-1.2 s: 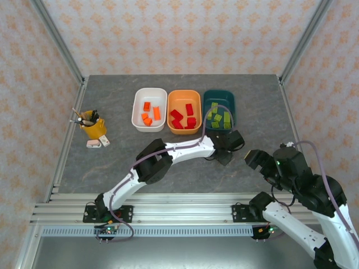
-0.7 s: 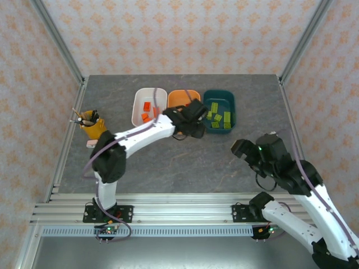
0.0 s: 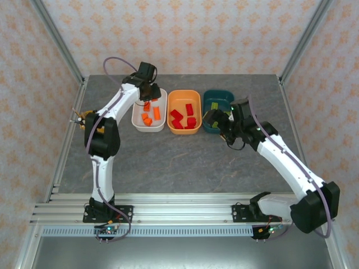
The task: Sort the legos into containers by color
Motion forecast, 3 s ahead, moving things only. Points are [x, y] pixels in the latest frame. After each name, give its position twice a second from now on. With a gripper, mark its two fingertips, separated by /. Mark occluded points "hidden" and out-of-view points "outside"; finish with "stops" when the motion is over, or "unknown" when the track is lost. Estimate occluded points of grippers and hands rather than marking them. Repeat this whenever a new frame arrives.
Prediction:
robot's left gripper: [152, 96]/[157, 95] [155, 100]/[160, 98] [149, 101]/[160, 97] [128, 119]/[148, 113] [102, 141]/[125, 141] [107, 135]/[127, 134] [108, 127]/[128, 125]
robot's right gripper: [206, 119]/[220, 133] [201, 109]/[215, 122] [202, 106]/[217, 118] [219, 110]/[238, 118] [240, 129]/[261, 134] [245, 126]/[265, 132] [244, 126]/[263, 131]

